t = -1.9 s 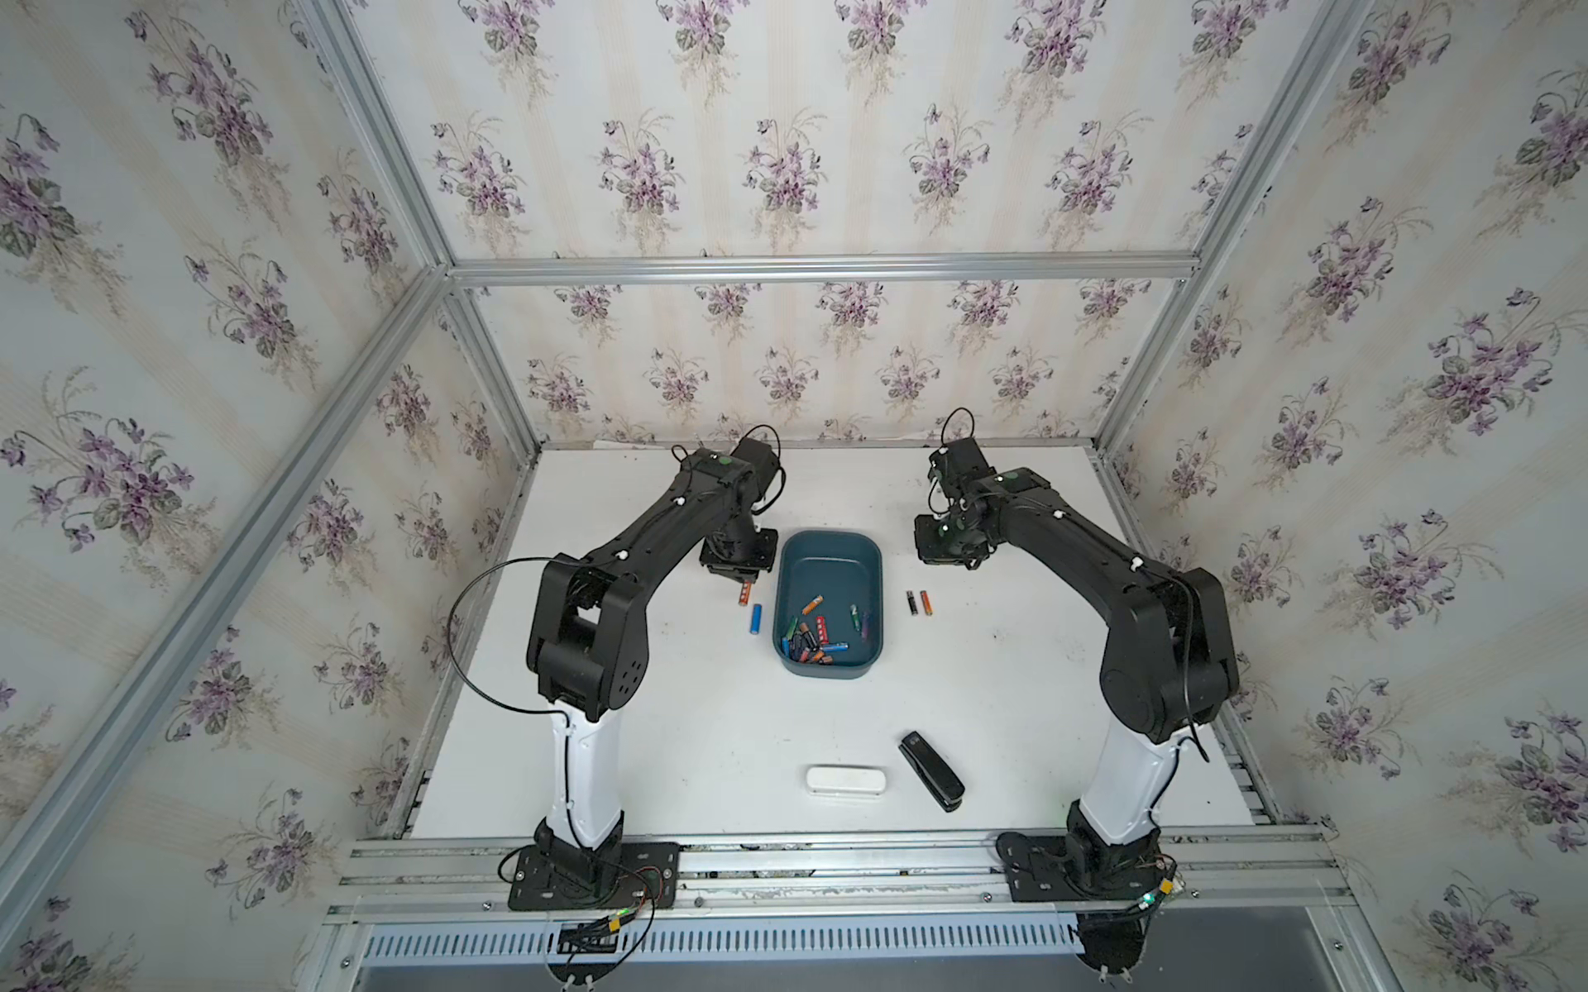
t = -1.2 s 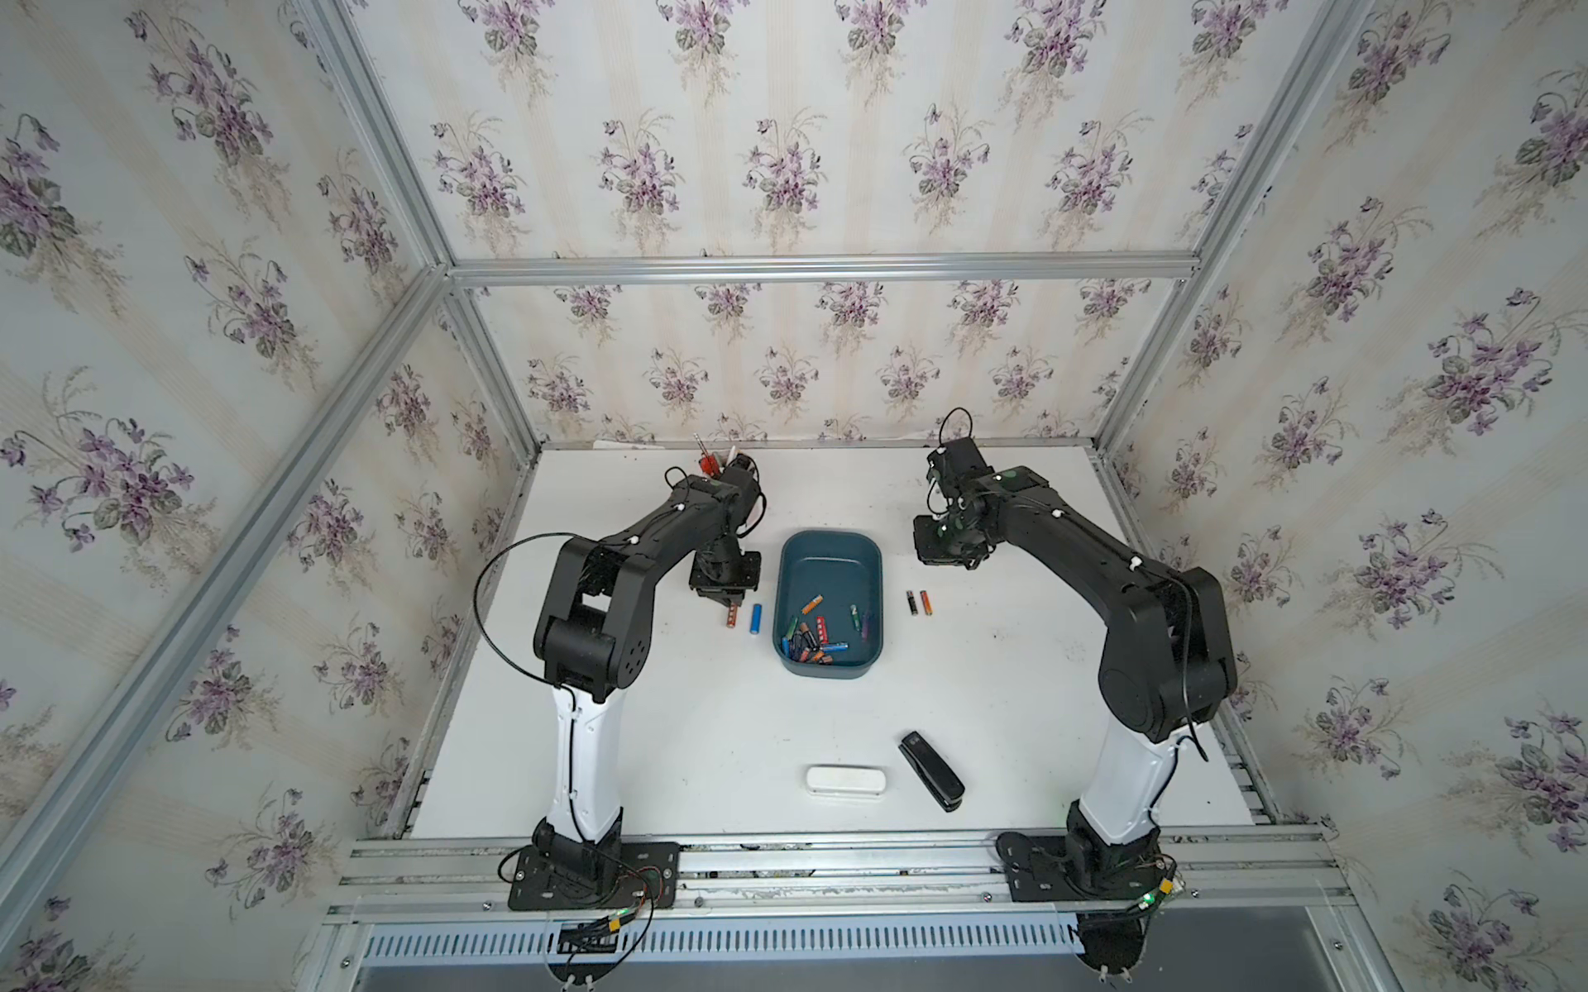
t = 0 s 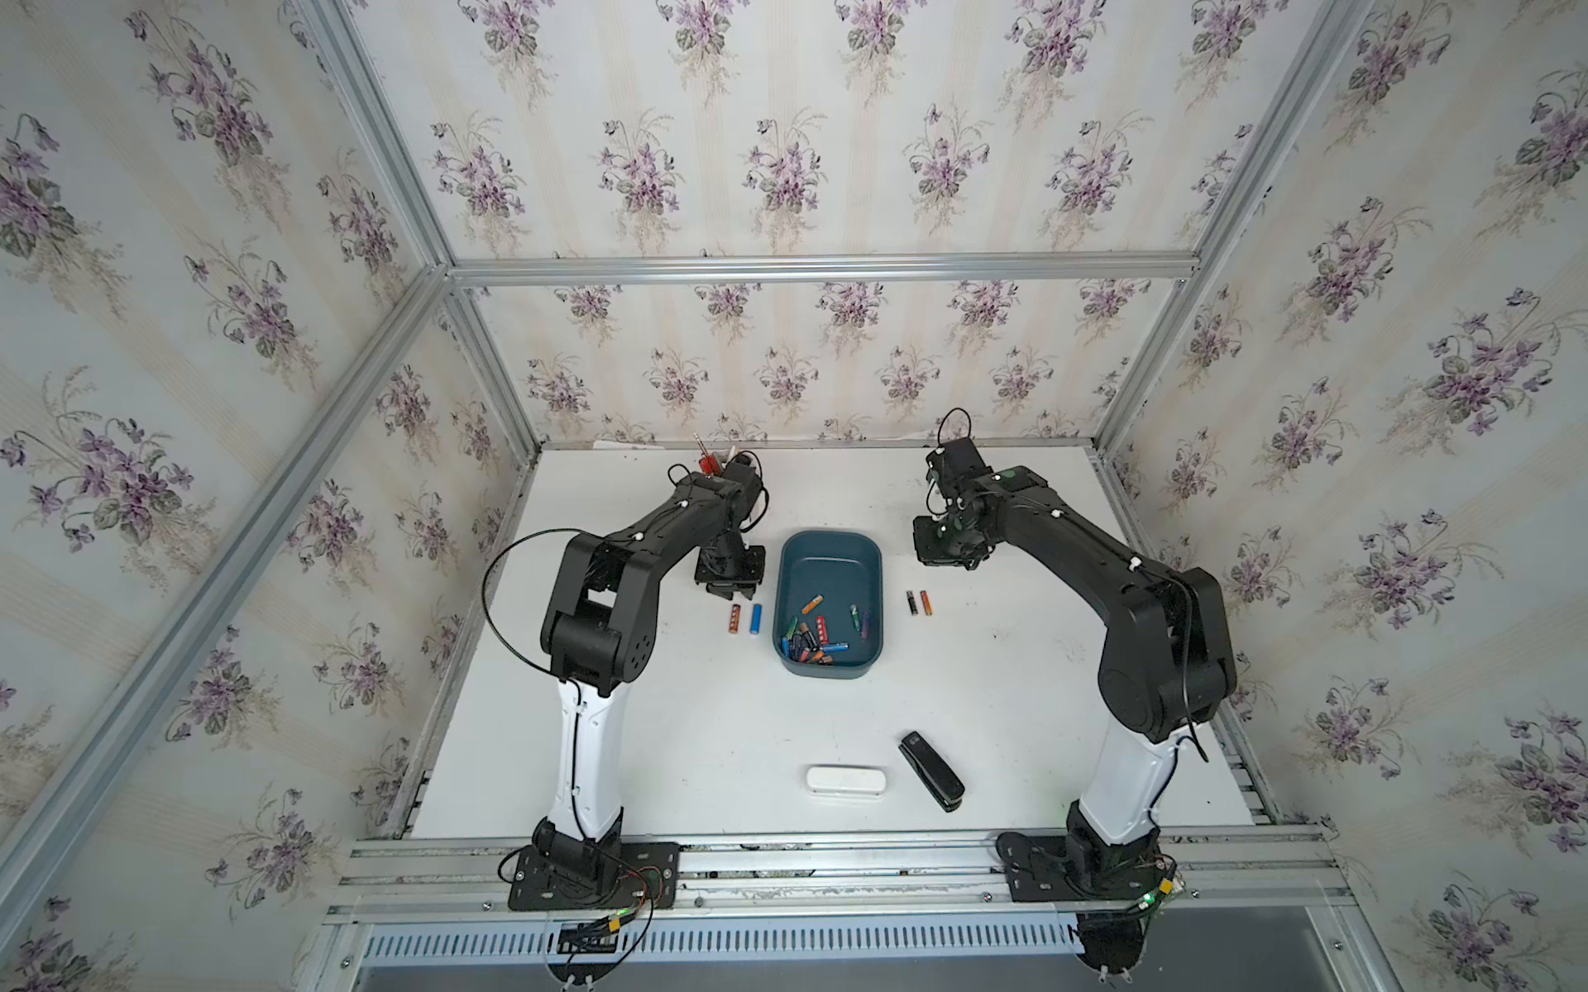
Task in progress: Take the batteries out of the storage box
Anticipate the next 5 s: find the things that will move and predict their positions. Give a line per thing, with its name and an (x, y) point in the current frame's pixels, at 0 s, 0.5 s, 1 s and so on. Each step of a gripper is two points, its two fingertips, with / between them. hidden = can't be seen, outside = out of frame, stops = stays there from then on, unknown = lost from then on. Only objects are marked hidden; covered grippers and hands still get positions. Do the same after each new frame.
orange battery: (811, 603) (811, 603) (811, 603) hidden hidden hidden hidden hidden (948, 595) stops
robot's right gripper: (920, 558)/(933, 558) (846, 579)/(860, 577) (810, 599)/(832, 599) (802, 603)/(823, 603) (799, 604)/(815, 603) (808, 600)/(815, 599) (821, 585)/(828, 584) (887, 560)/(893, 560) (947, 593)/(954, 594) (939, 597)/(946, 597) (936, 600)/(945, 600)

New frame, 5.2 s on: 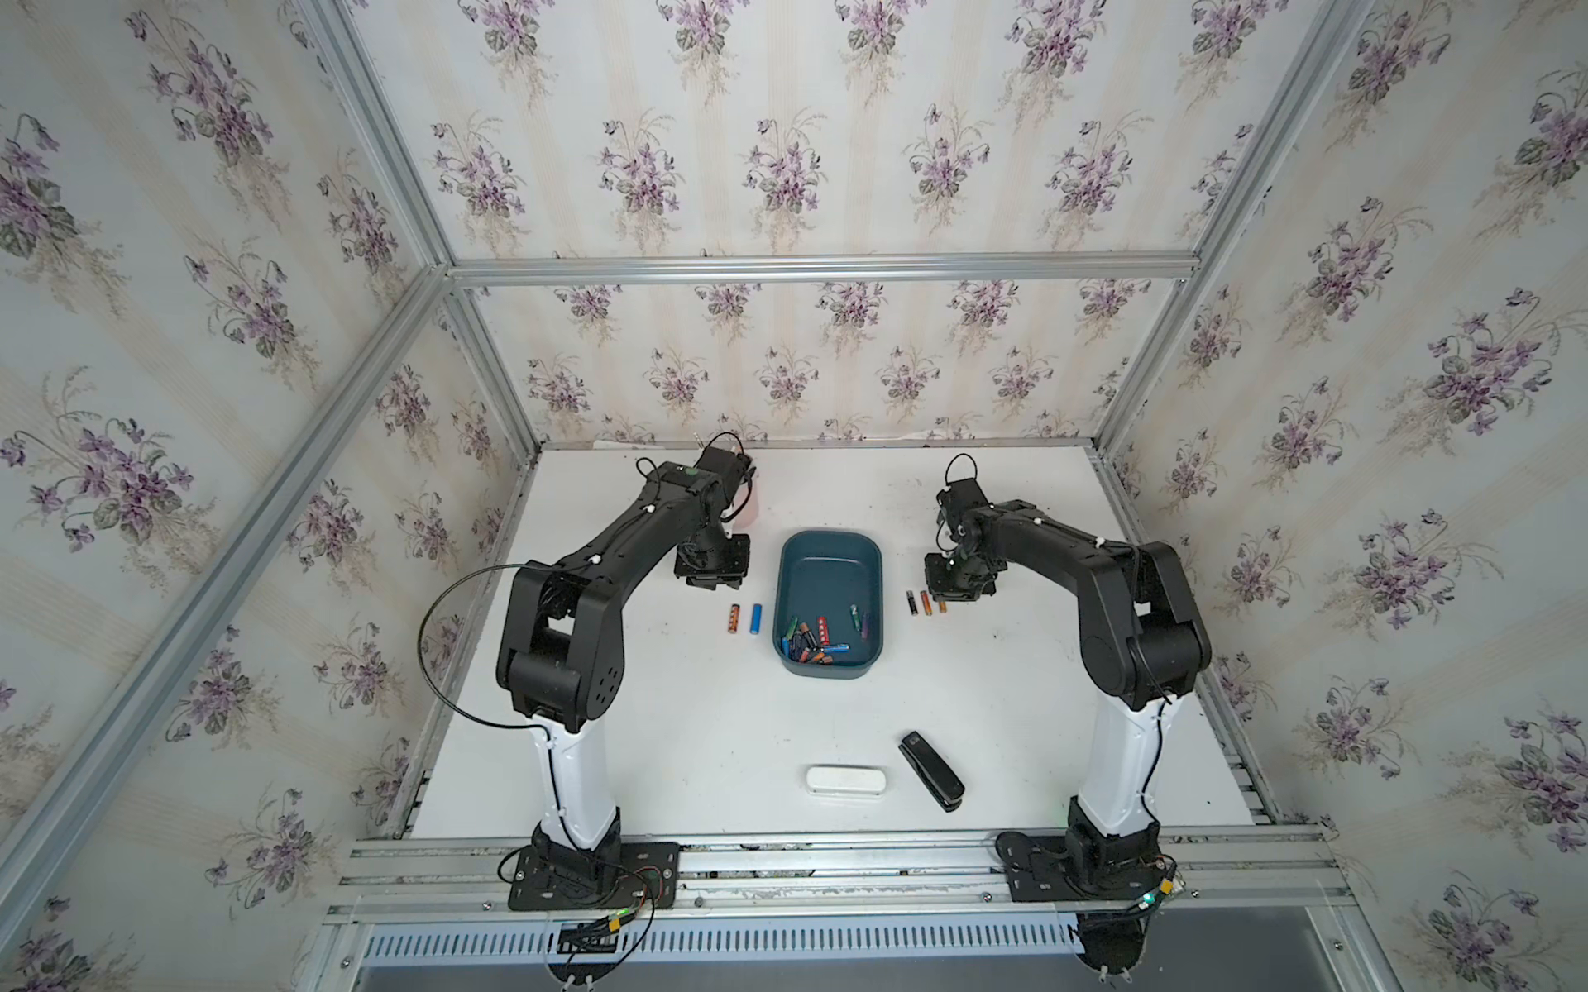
red battery: (821, 630) (821, 630) (821, 630) (821, 630) (821, 630) (825, 630) (808, 596) (724, 600) (710, 615) stops
robot's left gripper: (716, 587)/(737, 586) (740, 566)/(764, 569) (796, 597)/(820, 603) (812, 616)/(835, 622) (816, 626)/(834, 630) (825, 626)/(833, 628) (817, 586)/(826, 587) (726, 594)/(735, 594) (708, 612)/(717, 611) stops
robot's right gripper: (934, 597)/(946, 598) (934, 562)/(947, 563) (936, 559)/(950, 560) (937, 562)/(950, 563) (936, 562)/(950, 563) (937, 562)/(950, 563) (926, 551)/(939, 551) (909, 548)/(922, 548) stops

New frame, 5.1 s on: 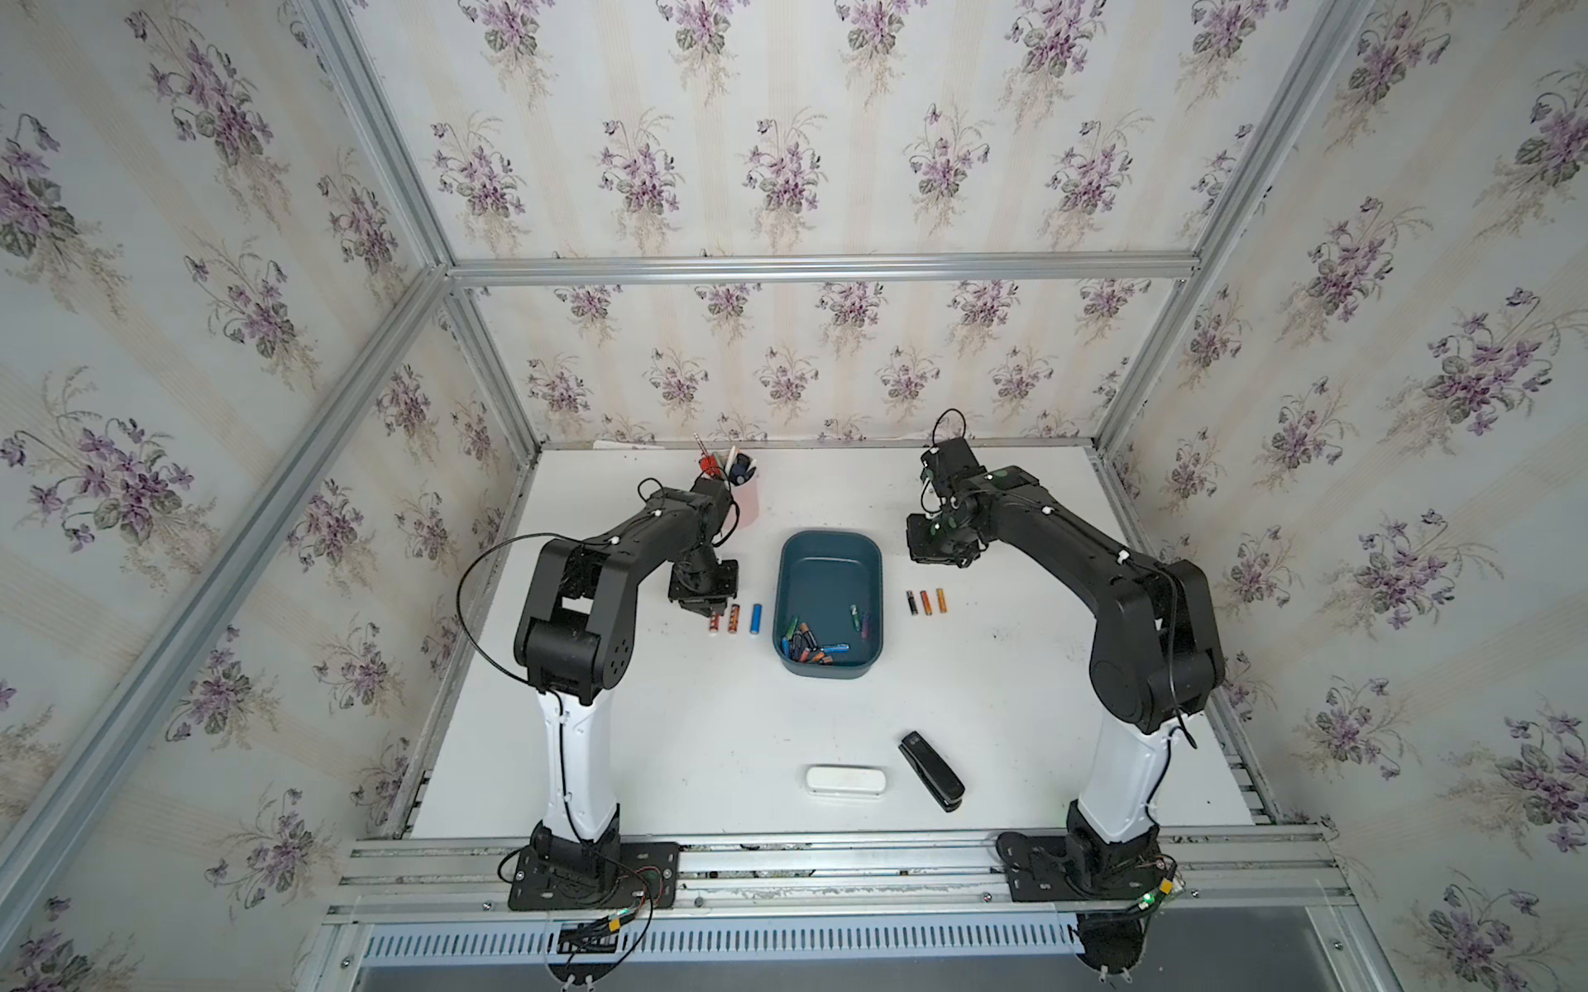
red battery: (715, 618) (712, 618) (700, 618) (684, 620) (659, 632) (657, 653) (656, 664) (659, 658) (663, 650) stops
robot's left gripper: (710, 614)/(723, 613) (710, 597)/(725, 596) (707, 590)/(722, 589) (675, 606)/(698, 604) (676, 622)/(697, 621) (653, 626)/(698, 623) (641, 680)/(701, 665) (649, 675)/(696, 663) (644, 663)/(690, 654) (651, 651)/(684, 643) (660, 644)/(677, 641)
robot's right gripper: (912, 556)/(925, 556) (901, 554)/(914, 554) (825, 603)/(838, 601) (806, 618)/(819, 615) (806, 613)/(819, 610) stops

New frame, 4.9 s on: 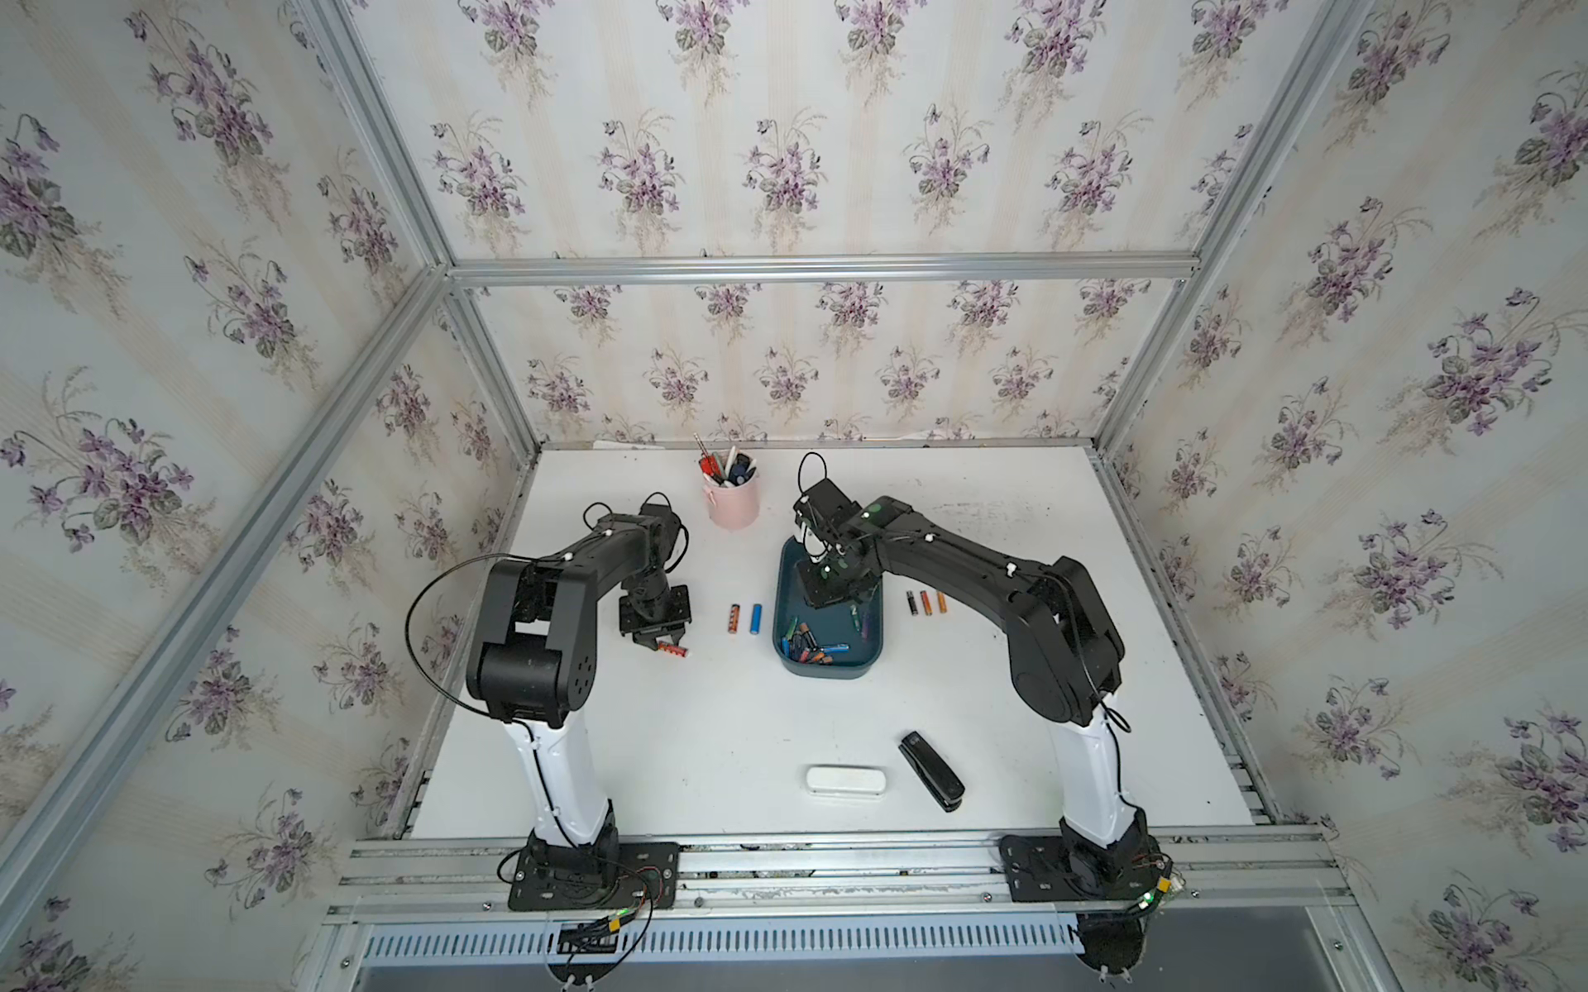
red battery: (670, 647) (680, 640) (685, 637) (688, 635) (697, 624) (705, 615) stops
robot's left gripper: (658, 648)/(677, 644) (668, 628)/(680, 626) (663, 627)/(696, 621) (674, 648)/(697, 645) (689, 628)/(699, 627) (705, 617)/(715, 617) (704, 618)/(722, 616) (700, 611)/(722, 610) stops
robot's right gripper: (807, 601)/(820, 598) (811, 604)/(823, 600) (812, 602)/(825, 599) (815, 604)/(827, 600) (815, 603)/(828, 600) (815, 598)/(828, 595) (816, 597)/(829, 594) (816, 607)/(829, 604) (806, 623)/(818, 620) stops

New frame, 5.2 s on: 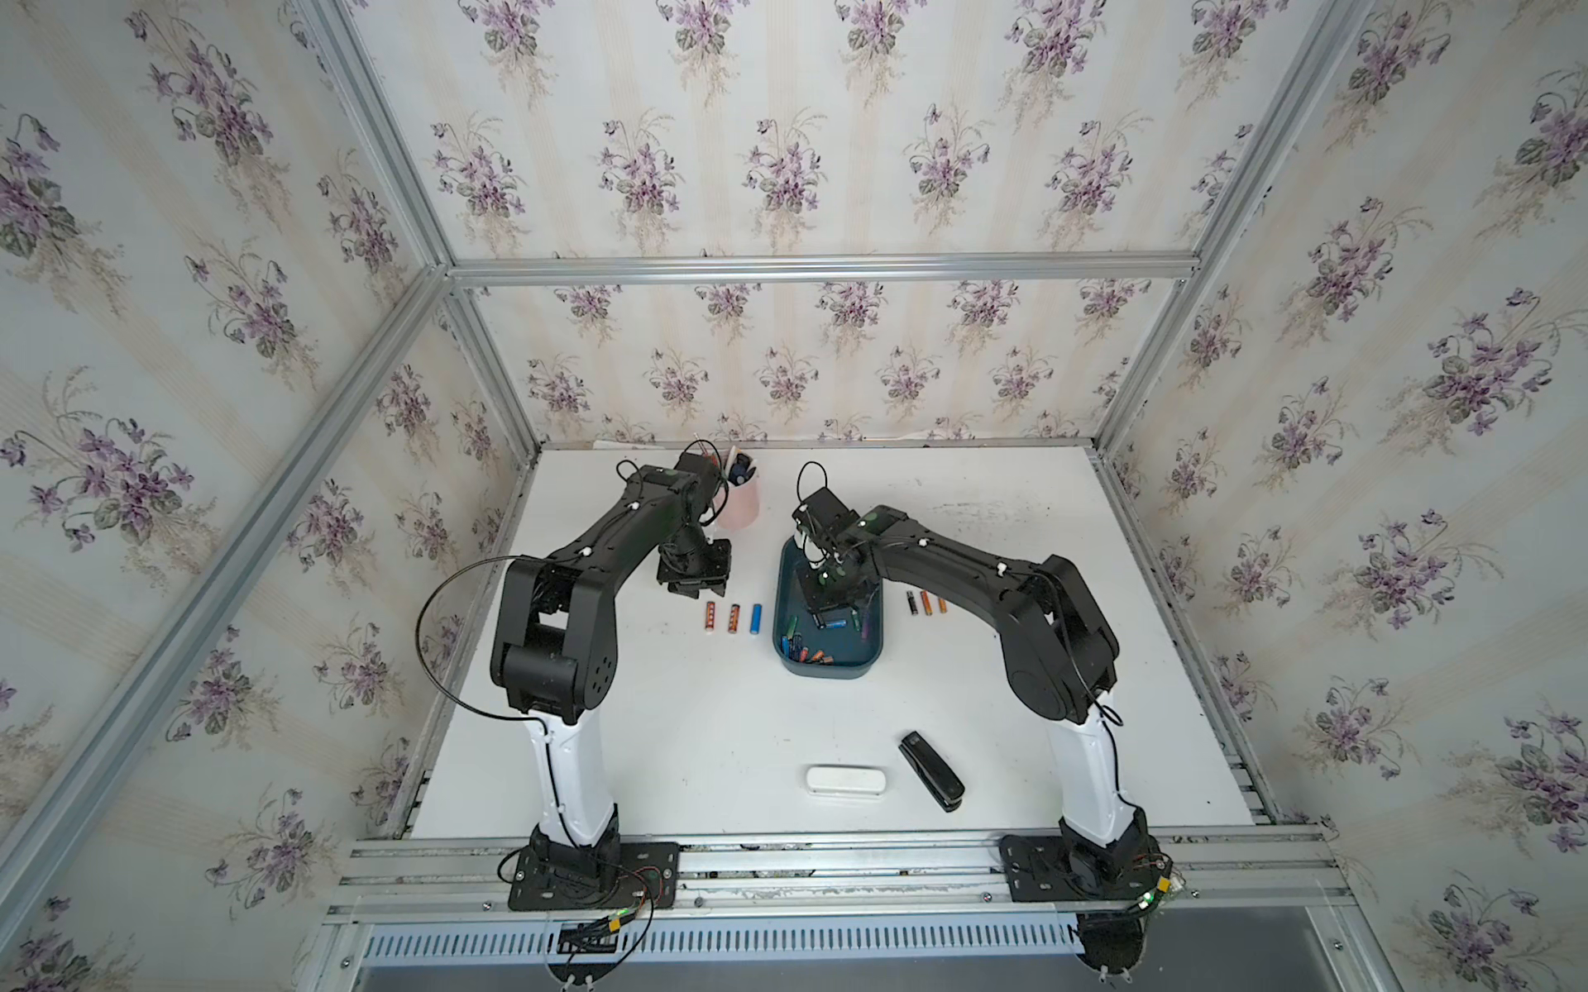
black and copper battery: (816, 618) (881, 609) (945, 599) (958, 598) stops
robot's left gripper: (699, 595)/(723, 593) (702, 597)/(727, 596) (702, 600)/(727, 598) (701, 601)/(726, 600) (701, 599)/(728, 598) (741, 574)/(770, 578) (809, 588)/(835, 599) (816, 600)/(841, 612) (819, 612)/(839, 622) (823, 616)/(830, 620) (825, 607)/(831, 609)
robot's right gripper: (808, 606)/(817, 604) (867, 559)/(876, 559) (951, 584)/(961, 584) (952, 593)/(961, 593) (948, 590)/(962, 590) (949, 557)/(965, 558) stops

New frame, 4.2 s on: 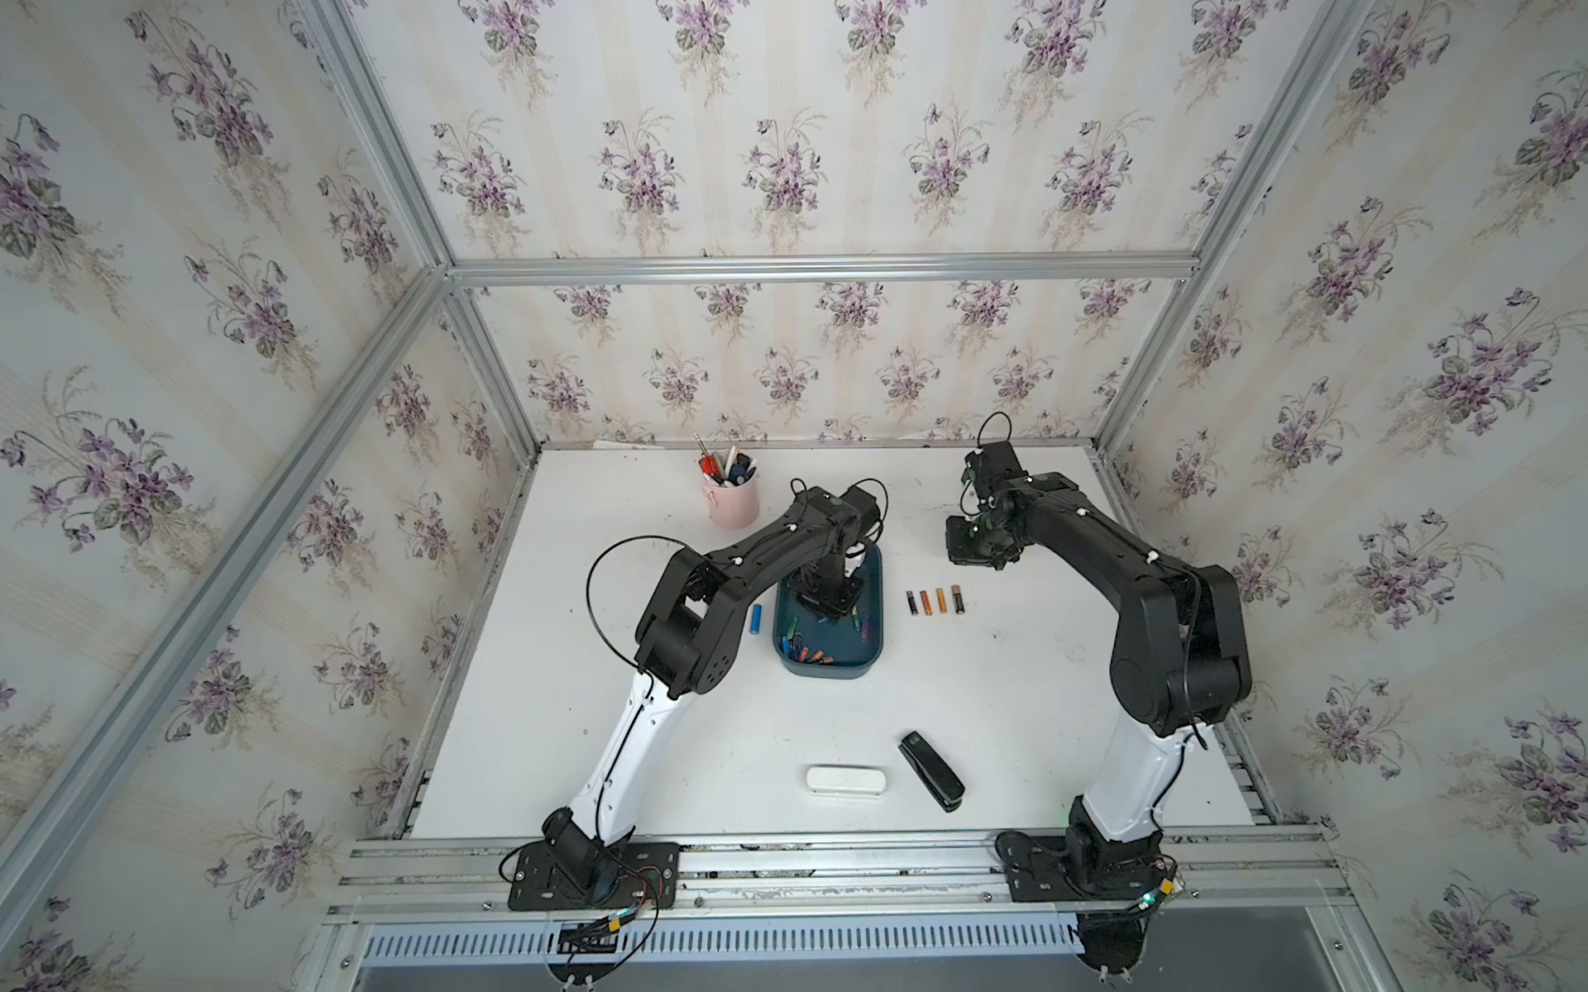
blue battery: (831, 615) hidden hidden hidden (688, 613) stops
robot's left gripper: (821, 614)/(836, 622) (824, 616)/(830, 619) (820, 594)/(827, 596) (748, 582)/(756, 583) (688, 620)/(696, 620) (688, 623)/(696, 622) (689, 624)/(699, 623) (688, 610)/(701, 609) (685, 603)/(699, 602) (686, 617)/(700, 615) (688, 616)/(702, 614)
robot's right gripper: (951, 557)/(967, 558) (951, 559)/(967, 559) (947, 558)/(962, 559) (936, 557)/(952, 557) (934, 555)/(950, 555) (935, 554)/(951, 555) (936, 555)/(952, 555) (926, 555)/(942, 555) (846, 584)/(863, 580) (842, 610)/(858, 605) (842, 618)/(856, 614)

